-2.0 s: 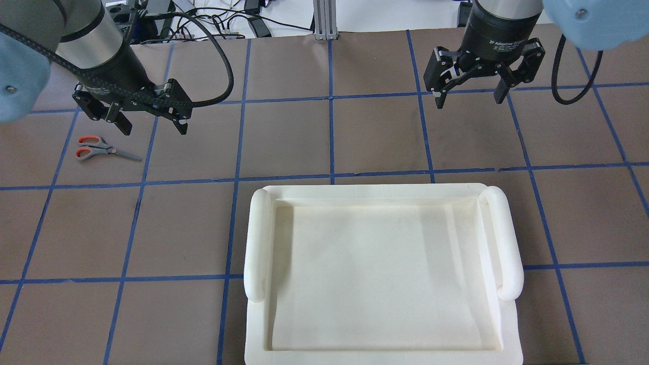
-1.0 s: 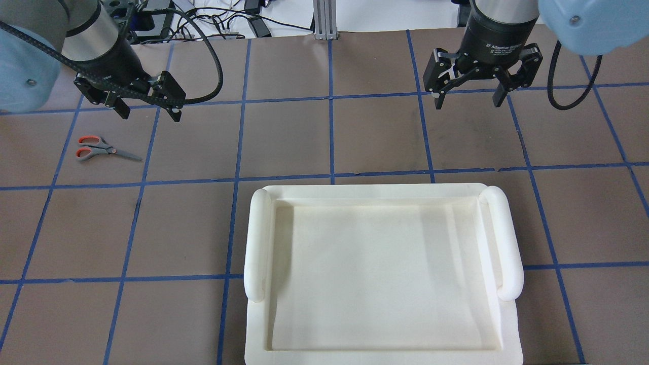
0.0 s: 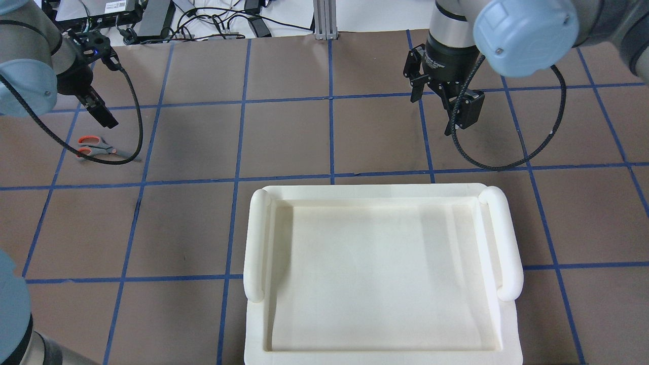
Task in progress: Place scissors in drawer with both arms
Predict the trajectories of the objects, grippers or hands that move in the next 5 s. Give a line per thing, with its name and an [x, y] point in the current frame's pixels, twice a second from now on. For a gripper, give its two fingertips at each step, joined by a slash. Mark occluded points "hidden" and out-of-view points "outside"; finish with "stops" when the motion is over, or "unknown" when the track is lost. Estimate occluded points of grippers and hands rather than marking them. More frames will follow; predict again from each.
orange-handled scissors: [103, 150] [103, 150] [103, 150] [103, 150] [103, 150] [103, 150] [103, 150] [103, 152] [101, 153] [94, 147] [76, 135]
robot's left gripper: [95, 99]/[116, 126] [84, 118]/[82, 147] [90, 133]/[79, 159] [103, 137]/[89, 161] [108, 142]/[95, 164] [110, 146]/[99, 165] [110, 146]/[100, 164] [111, 149]/[103, 162] [109, 149]/[103, 159] [103, 142]/[98, 151] [86, 132]/[81, 142]
robot's right gripper: [419, 101]/[451, 131] [388, 125]/[407, 157] [375, 140]/[386, 171] [363, 151]/[371, 181] [360, 160]/[364, 189] [361, 160]/[364, 189] [363, 165]/[365, 193] [363, 170]/[365, 198] [363, 175]/[366, 202] stops

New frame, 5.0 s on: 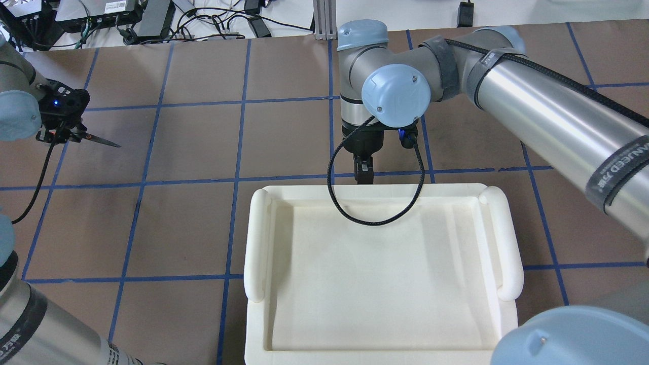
orange-handled scissors: [75, 135] [72, 126] [90, 114] [110, 113] [127, 116] [128, 118] stops
wooden drawer with white handle: hidden hidden hidden [363, 218] [364, 211] [362, 199] [361, 191] [362, 181] [363, 176] [364, 171] [364, 168]
robot's left gripper: [85, 132]/[80, 142] [84, 122]/[79, 133] [102, 110]/[98, 121] [124, 105]/[121, 118] [138, 109]/[136, 122] [140, 111]/[137, 124] stops
robot's right gripper: [363, 179]/[365, 206] [361, 177]/[364, 204] [359, 172]/[363, 199] [356, 160]/[363, 188] [356, 153]/[364, 181] [353, 142]/[361, 169] [353, 132]/[361, 159] [353, 125]/[361, 151] [353, 118]/[362, 145] [356, 114]/[366, 140] [355, 109]/[366, 135]

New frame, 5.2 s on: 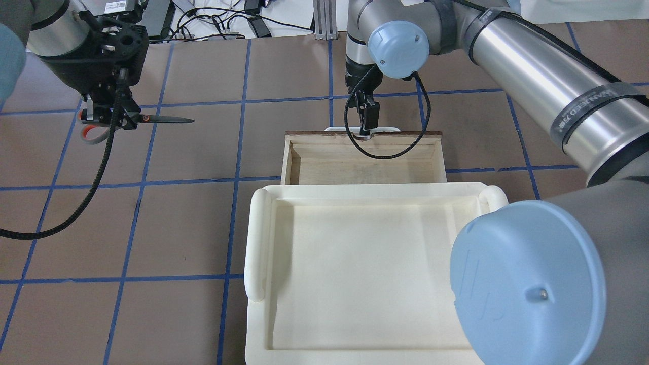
orange-handled scissors: [126, 122] [125, 122] [126, 121] [148, 115] [170, 109] [206, 113] [262, 124] [298, 127] [322, 143] [332, 148] [338, 155]
robot's left gripper: [138, 115]/[134, 129] [137, 116]/[134, 129] [137, 116]/[133, 129] [138, 115]/[134, 129] [165, 100]/[162, 114] [228, 110]/[226, 123] [271, 117]/[270, 131] [305, 120]/[305, 134] [327, 136]/[328, 149] [336, 141]/[336, 154] [343, 150]/[344, 162]
robot's right gripper: [355, 108]/[365, 134] [353, 105]/[363, 131] [353, 102]/[364, 128] [362, 91]/[374, 119] [394, 73]/[426, 96] [448, 53]/[496, 69] [472, 53]/[525, 65] [483, 56]/[539, 63] [481, 57]/[538, 63] [476, 59]/[531, 67] [477, 63]/[532, 68]

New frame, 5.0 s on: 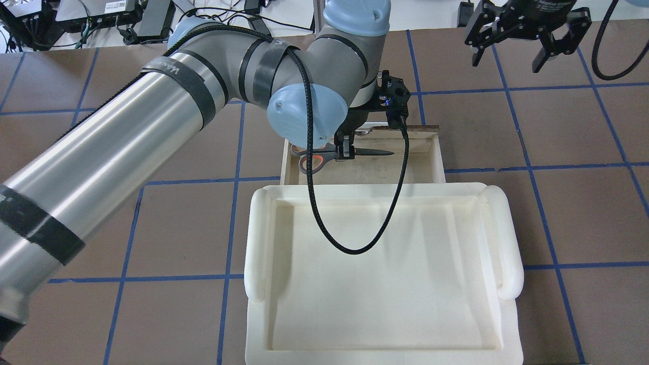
orange-handled scissors: [339, 155] [345, 166] [347, 169] [348, 172] [350, 175] [351, 177] stops
robot's left gripper: [343, 151]/[344, 163] [347, 160]/[348, 172] [348, 163]/[349, 175] [349, 168]/[350, 179] [351, 170]/[352, 182] [354, 172]/[355, 184] [355, 173]/[356, 187] [363, 170]/[365, 192] [343, 140]/[345, 167] [224, 90]/[232, 121] [139, 81]/[163, 111]
robot's right gripper: [477, 63]/[532, 68] [476, 66]/[531, 72] [476, 68]/[531, 73] [480, 68]/[536, 73] [486, 65]/[544, 69] [485, 72]/[542, 76] [485, 73]/[542, 77] [483, 74]/[541, 78] [482, 75]/[540, 79] [461, 84]/[518, 86] [444, 93]/[500, 91]

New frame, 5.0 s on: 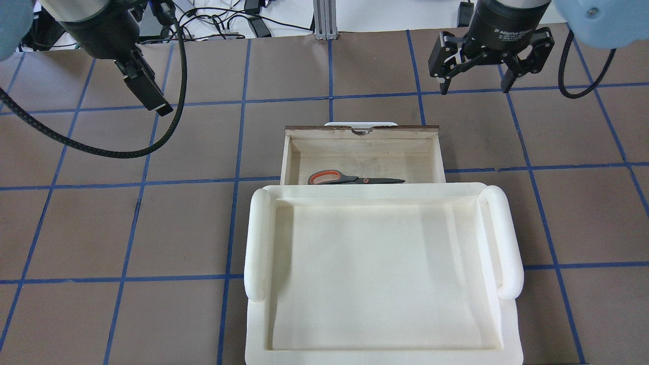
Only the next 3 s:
robot's left gripper: [139, 81]/[164, 111] [141, 98]/[184, 110] [149, 113]/[202, 106] [154, 143]/[207, 133] [153, 135]/[206, 125] stops

